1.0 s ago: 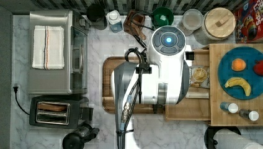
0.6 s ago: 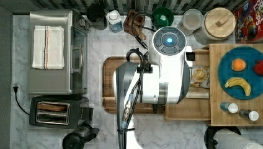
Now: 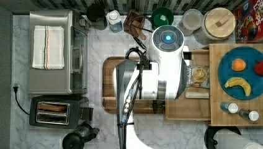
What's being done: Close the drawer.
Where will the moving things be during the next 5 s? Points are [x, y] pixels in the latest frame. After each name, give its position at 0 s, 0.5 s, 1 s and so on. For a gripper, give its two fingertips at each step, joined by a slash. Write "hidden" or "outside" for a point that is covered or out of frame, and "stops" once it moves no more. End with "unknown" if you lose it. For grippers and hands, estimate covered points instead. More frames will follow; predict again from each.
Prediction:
wooden drawer with black handle: [187, 85] [187, 85] [187, 85] [187, 85] [187, 85] [187, 85] [187, 85] [190, 85] [200, 85] [215, 85] [230, 85]
bag of potato chips: [194, 76] [194, 76] [194, 76] [194, 76] [194, 76] [194, 76] [194, 76] [196, 76] [206, 76] hidden hidden
cream rectangular stick: [198, 95] [198, 95] [198, 95] [198, 95] [198, 95] [198, 95] [198, 95] [200, 95] [210, 95] hidden hidden
gripper: [160, 73]/[152, 66] [152, 80]/[135, 70] [138, 79]/[129, 75] [129, 80]/[125, 80] [132, 76]/[129, 77] [142, 76]/[139, 76] [150, 82]/[147, 82] [155, 85]/[152, 85] [166, 85]/[163, 86] [185, 84]/[182, 84] [198, 86]/[195, 86]

